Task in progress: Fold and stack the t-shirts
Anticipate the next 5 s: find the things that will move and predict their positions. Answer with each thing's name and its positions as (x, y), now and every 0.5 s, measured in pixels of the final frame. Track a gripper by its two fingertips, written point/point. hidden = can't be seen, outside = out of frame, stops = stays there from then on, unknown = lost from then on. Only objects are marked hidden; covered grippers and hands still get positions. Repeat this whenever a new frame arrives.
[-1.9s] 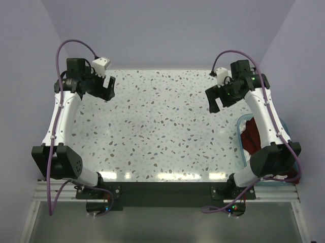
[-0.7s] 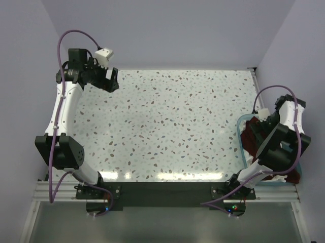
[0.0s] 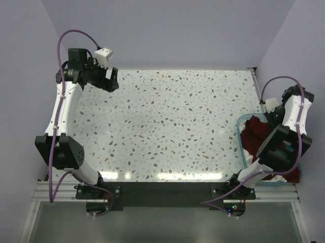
dark red t-shirt: (268, 148) (274, 95) (226, 86) (174, 101) (159, 114) (150, 119) (148, 118) (148, 117) (146, 113) (147, 116) (151, 123)
robot's left gripper: (103, 79)/(118, 86) (101, 73)/(117, 79) (86, 71)/(102, 72) (88, 77)/(104, 83) (125, 124)/(132, 135) (143, 138)/(145, 153) (150, 144)/(150, 150) (127, 113)/(127, 113) (95, 90)/(95, 90) (94, 93)/(94, 93) (100, 99)/(100, 99)
robot's right gripper: (273, 136)/(273, 136) (301, 76)/(301, 76) (246, 45)/(246, 45) (157, 98)/(167, 86) (185, 125)/(191, 119) (191, 135)/(197, 131) (192, 136)/(192, 135) (205, 127)/(205, 127) (207, 115)/(207, 115) (210, 135)/(210, 135) (196, 137)/(199, 131)

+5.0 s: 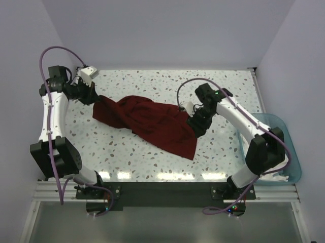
dark red t-shirt: (151, 123) (152, 123) (152, 122) (149, 106) (144, 81) (138, 74) (145, 65) (136, 48) (143, 67) (150, 80) (153, 107)
robot's left gripper: (100, 99)/(100, 99) (100, 103)/(100, 103) (99, 107)/(100, 107) (87, 82)/(87, 82) (51, 37)/(52, 38) (26, 20)/(26, 20) (57, 10)/(57, 10) outside (91, 78)/(91, 78) (87, 75)/(88, 75) (99, 140)/(100, 143)
robot's right gripper: (196, 137)/(199, 131) (186, 157)/(189, 147) (190, 156)/(191, 152) (193, 107)/(193, 107) (217, 56)/(217, 56) (251, 18)/(252, 18) (213, 8)/(214, 8) outside (196, 81)/(196, 81) (199, 76)/(199, 76) (212, 139)/(212, 128)

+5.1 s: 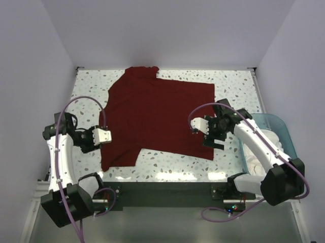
dark red t-shirt: (154, 118) (154, 118) (154, 118) (154, 120) (154, 122) (154, 124) (152, 127) stops
robot's left gripper: (99, 138)/(100, 148) (109, 131)/(111, 138) (104, 124)/(107, 127) (101, 143)/(105, 147) (105, 130)/(109, 133) (103, 133)/(107, 136) (100, 94)/(108, 99) (107, 75)/(116, 77) (112, 70)/(120, 71) (117, 72)/(126, 73) (119, 74)/(128, 74)
robot's right gripper: (213, 147)/(214, 130) (203, 139)/(207, 130) (204, 140)/(209, 133) (208, 130)/(213, 123) (205, 132)/(209, 126) (207, 150)/(210, 144) (200, 117)/(206, 109) (200, 86)/(208, 82) (200, 86)/(206, 84) (200, 86)/(201, 86) (200, 86)/(200, 86)

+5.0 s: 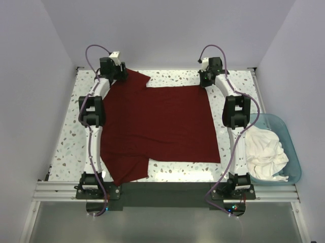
dark red t-shirt: (152, 127) (152, 127) (152, 126) (152, 128) (153, 131) (154, 136) stops
robot's left gripper: (120, 74)/(128, 74) (125, 73)/(125, 73) (122, 64)/(122, 64) (113, 70)/(113, 70) (112, 85)/(112, 85) (112, 112)/(112, 112) (110, 116)/(110, 116) (110, 117)/(110, 117) (109, 115)/(113, 122) (124, 104)/(128, 110) (128, 106)/(132, 112)
robot's right gripper: (200, 86)/(200, 86) (200, 86)/(200, 86) (202, 87)/(202, 87) (203, 85)/(203, 85) (205, 92)/(205, 92) (206, 101)/(206, 101) (206, 102)/(207, 102) (207, 112)/(207, 112) (208, 117)/(212, 112) stops

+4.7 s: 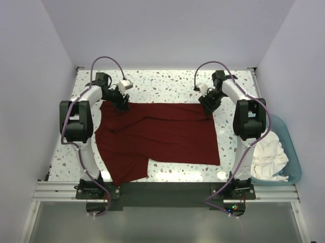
robot's left gripper: (125, 104)/(130, 109) (130, 108)/(133, 113) (131, 114)/(131, 114) (139, 134)/(139, 139) (114, 115)/(117, 119) (109, 113)/(114, 116) (108, 111)/(114, 114) (107, 113)/(109, 114) (106, 113)/(109, 114) (104, 104)/(109, 106) (105, 107)/(110, 109)
robot's right gripper: (206, 116)/(209, 113) (207, 116)/(210, 113) (207, 116)/(210, 113) (207, 116)/(211, 113) (206, 115)/(209, 112) (205, 117)/(210, 112) (206, 119)/(210, 113) (208, 114)/(208, 114) (206, 123)/(209, 116) (206, 103)/(210, 99) (205, 106)/(206, 103)

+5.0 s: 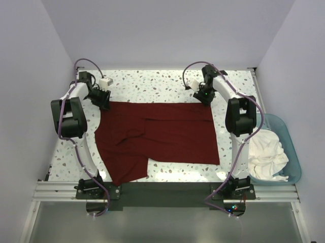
dark red t-shirt: (154, 138) (154, 138) (154, 138) (154, 138) (155, 136) (155, 136) (155, 135) (155, 133) (152, 125) (151, 118) (151, 118)
robot's left gripper: (105, 107)/(110, 109) (125, 109)/(129, 114) (154, 128)/(154, 135) (185, 133)/(184, 141) (185, 142)/(184, 144) (186, 141)/(184, 145) (141, 96)/(144, 101) (113, 113)/(118, 115) (110, 94)/(116, 96) (106, 92)/(115, 100) (111, 129)/(115, 137)
robot's right gripper: (205, 106)/(206, 103) (206, 106)/(207, 103) (206, 104)/(207, 100) (205, 105)/(206, 103) (206, 102)/(206, 102) (206, 100)/(207, 98) (205, 99)/(209, 92) (205, 116)/(209, 111) (202, 104)/(208, 99) (202, 107)/(210, 94) (210, 141)/(212, 136)

